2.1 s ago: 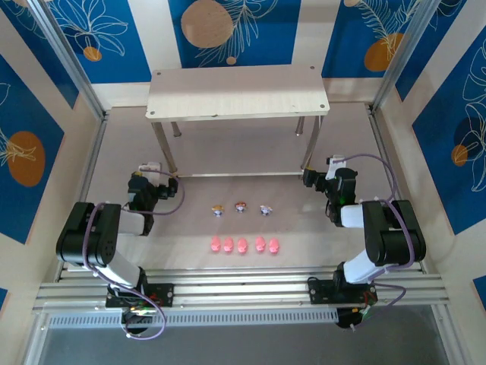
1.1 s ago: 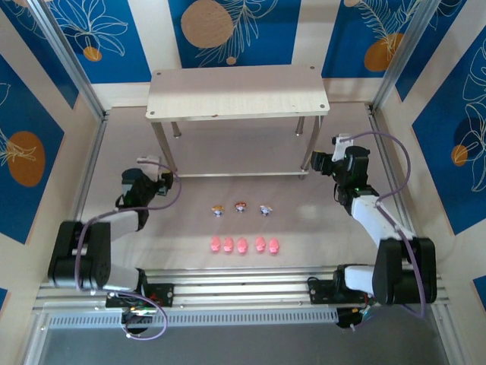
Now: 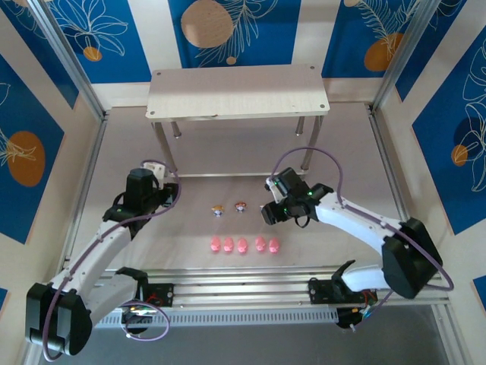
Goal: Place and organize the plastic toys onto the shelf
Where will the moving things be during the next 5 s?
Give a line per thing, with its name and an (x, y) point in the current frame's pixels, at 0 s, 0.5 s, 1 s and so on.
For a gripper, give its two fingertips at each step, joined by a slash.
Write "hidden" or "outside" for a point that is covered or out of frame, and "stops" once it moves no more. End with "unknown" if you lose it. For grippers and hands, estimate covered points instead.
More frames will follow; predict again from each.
robot's right gripper: (267, 215)/(280, 209) (262, 214)/(275, 207) (261, 213)/(273, 207) (264, 212)/(270, 209) (268, 203)/(272, 200) (266, 173)/(270, 170) (265, 173)/(269, 169) (263, 168)/(267, 165) (262, 166)/(268, 161) (259, 163)/(267, 157) (258, 163)/(269, 156)

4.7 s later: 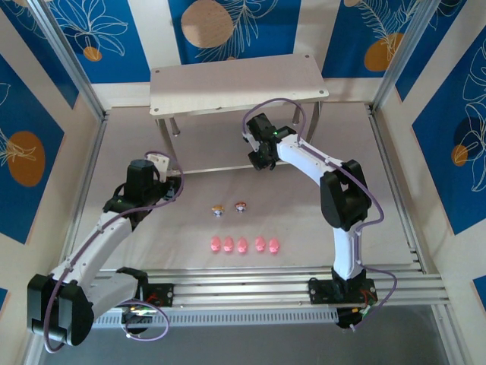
robot's left gripper: (169, 178)/(180, 180) (169, 178)/(180, 180) (169, 179)/(181, 180) (169, 178)/(181, 181) (168, 178)/(179, 180) (167, 173)/(179, 174) (195, 192)/(206, 197) (209, 203)/(218, 210) (213, 203)/(222, 211) (215, 204)/(224, 211) (216, 206)/(224, 213)
robot's right gripper: (259, 162)/(267, 156) (259, 162)/(270, 155) (258, 162)/(271, 154) (259, 164)/(274, 157) (286, 158)/(303, 156) (313, 156)/(330, 162) (305, 160)/(321, 165) stops

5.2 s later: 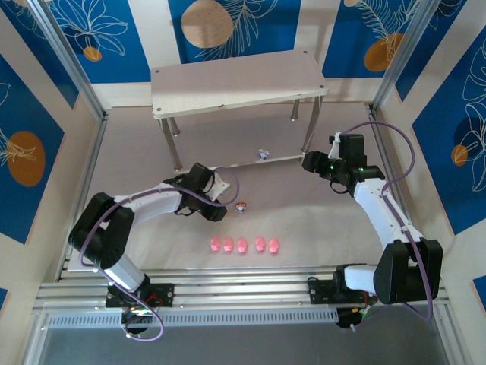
robot's left gripper: (216, 208)/(224, 214) (218, 209)/(222, 213) (220, 202)/(224, 205) (234, 171)/(237, 174) (235, 160)/(239, 163) (239, 155)/(244, 157) stops

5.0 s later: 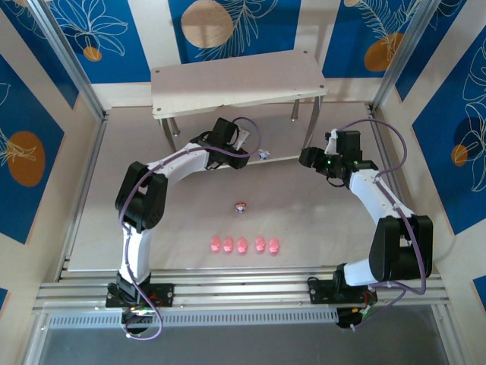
robot's left gripper: (237, 155)/(245, 159) (235, 155)/(243, 159) (233, 156)/(241, 160) (230, 154)/(238, 159) (226, 158)/(235, 163) (219, 166)/(228, 171) (230, 198)/(238, 204) (235, 203)/(242, 210) (236, 201)/(243, 209) stops

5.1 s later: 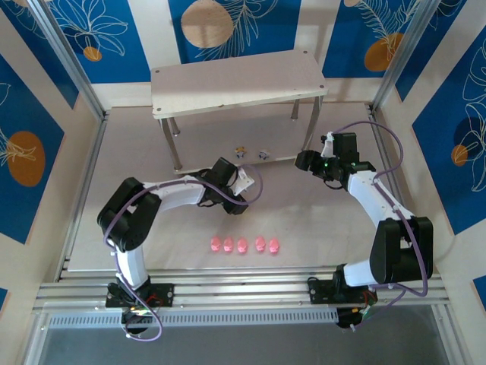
red-haired figurine: hidden hidden hidden hidden (219, 155) (221, 157) (220, 159) (219, 157) (219, 157) (220, 154) (229, 151)
robot's left gripper: (240, 201)/(245, 208) (237, 201)/(241, 205) (224, 179)/(229, 182) (217, 159)/(222, 162) (216, 154)/(221, 156) (219, 155)/(224, 157) (218, 158)/(222, 161) (216, 156)/(221, 159) stops
robot's right gripper: (298, 161)/(312, 167) (298, 161)/(312, 166) (297, 161)/(311, 166) (295, 160)/(310, 165) (295, 158)/(309, 163) (292, 158)/(307, 163) (291, 157)/(306, 162) stops

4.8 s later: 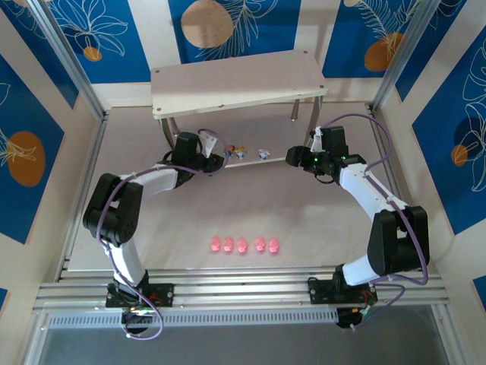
red-haired figurine: (229, 151) (229, 151) (229, 151) (229, 151) (229, 151) (226, 152) (221, 153) (216, 155) (220, 162) (226, 171) (231, 179)
robot's left gripper: (214, 155)/(221, 159) (213, 154)/(222, 158) (219, 152)/(228, 157) (224, 149)/(233, 154) (225, 150)/(234, 155) (223, 150)/(232, 154) (220, 149)/(225, 151) (214, 158)/(215, 158) (221, 167)/(222, 167) (225, 187)/(225, 188) (227, 187)/(226, 188)
robot's right gripper: (288, 157)/(303, 162) (288, 157)/(302, 162) (287, 156)/(302, 161) (287, 156)/(302, 161) (288, 156)/(303, 161) (290, 155)/(304, 160) (290, 155)/(304, 159) (290, 155)/(304, 160) (286, 156)/(300, 160) (271, 176)/(276, 174) (262, 200)/(264, 187)

